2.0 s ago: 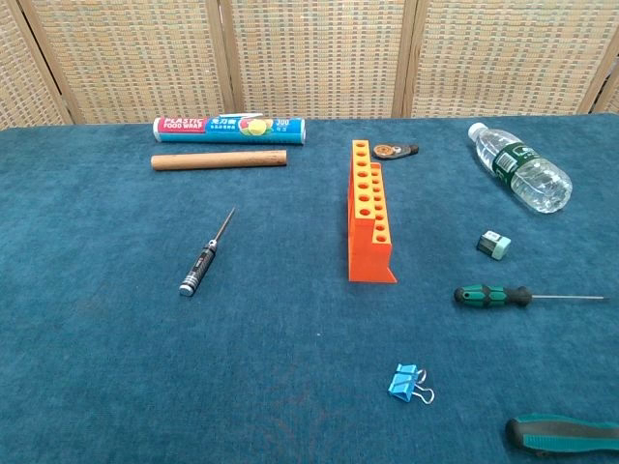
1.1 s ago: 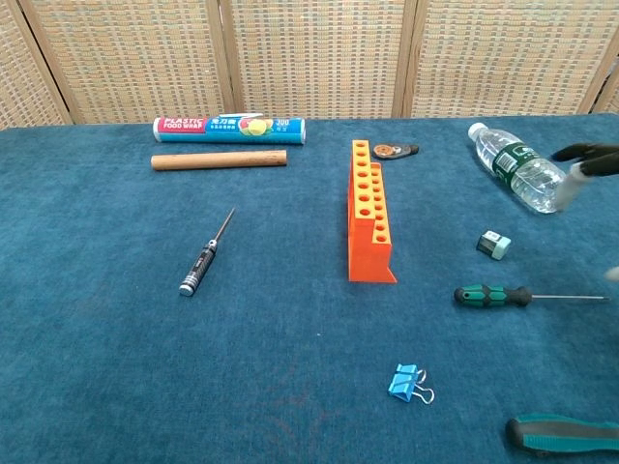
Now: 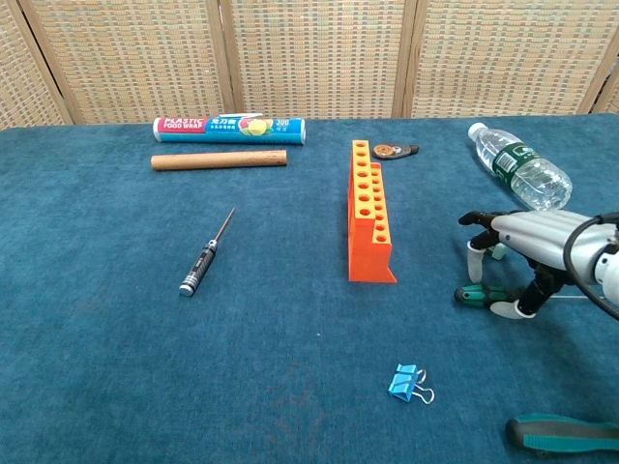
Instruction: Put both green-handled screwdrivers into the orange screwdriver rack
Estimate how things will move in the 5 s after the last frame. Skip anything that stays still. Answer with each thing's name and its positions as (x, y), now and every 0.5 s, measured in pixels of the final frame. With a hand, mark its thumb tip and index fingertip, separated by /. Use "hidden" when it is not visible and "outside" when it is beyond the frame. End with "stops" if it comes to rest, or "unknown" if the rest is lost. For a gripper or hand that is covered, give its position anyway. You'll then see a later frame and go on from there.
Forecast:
small green and black screwdriver: (518, 297) (514, 296) (471, 228) (449, 97) (397, 86) (366, 96) (360, 112) (364, 141) (368, 173) (370, 188) (370, 195)
five-fingered robot hand: (491, 307)/(476, 280) (484, 307)/(474, 284) (457, 229)/(451, 197) (436, 84)/(441, 38) (388, 58)/(404, 26) (356, 69)/(373, 41) (349, 87)/(366, 57) (355, 121)/(371, 90) (363, 158)/(379, 128) (367, 178)/(383, 144) (364, 190)/(380, 151)

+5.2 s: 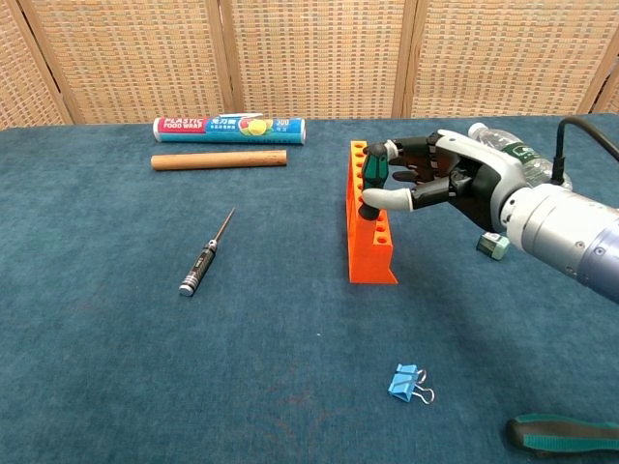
large teal and black screwdriver: (586, 436) (586, 436) (586, 436) (586, 436) (586, 436) (586, 436) (585, 434) (578, 408) (545, 284) (517, 161) (485, 84)
five-fingered robot hand: (363, 196)/(378, 154) (365, 163)/(360, 120) (520, 255)/(471, 164) (611, 392)/(523, 280) (601, 454)/(528, 368) (584, 462)/(530, 401) (571, 461)/(531, 406) (557, 429)/(531, 382) (538, 290)/(518, 240) (521, 149)/(512, 115) (486, 70)/(482, 43)

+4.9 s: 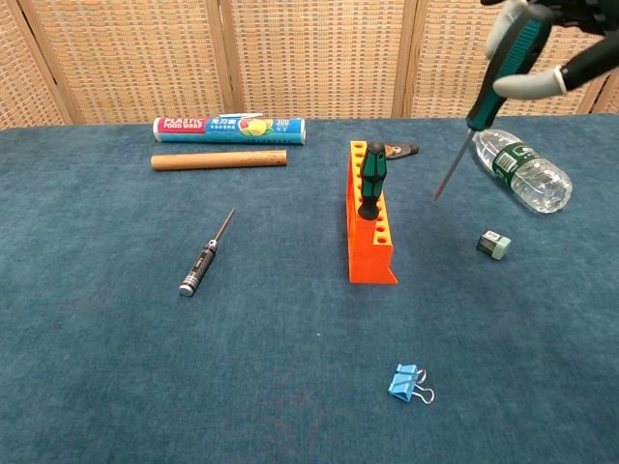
large teal and black screwdriver: (494, 96) (448, 37) (397, 51) (385, 69) (391, 82) (396, 97) (385, 115) (368, 137) (359, 160) (361, 156) (365, 160)
five-fingered robot hand: (494, 86)/(489, 54) (452, 7)/(453, 0) (396, 27)/(395, 9) (380, 52)/(380, 24) (387, 66)/(386, 40) (392, 82)/(392, 57) (379, 102)/(379, 77) (360, 123)/(360, 99) (348, 149)/(345, 127) (349, 146)/(339, 121) (351, 144)/(339, 119)

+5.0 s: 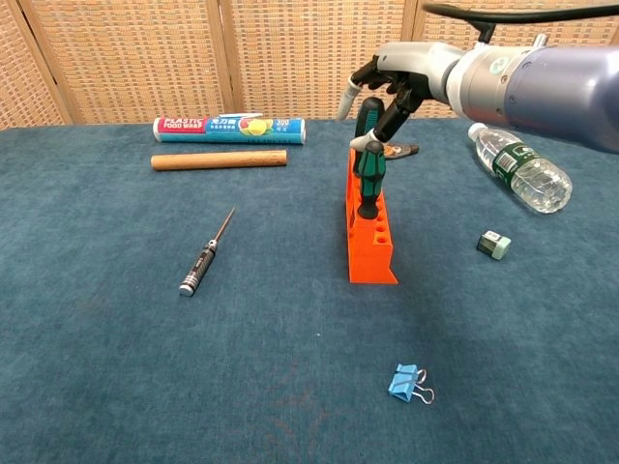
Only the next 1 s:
five-fingered robot hand: (351, 144)/(339, 119) (352, 128)/(341, 98) outside

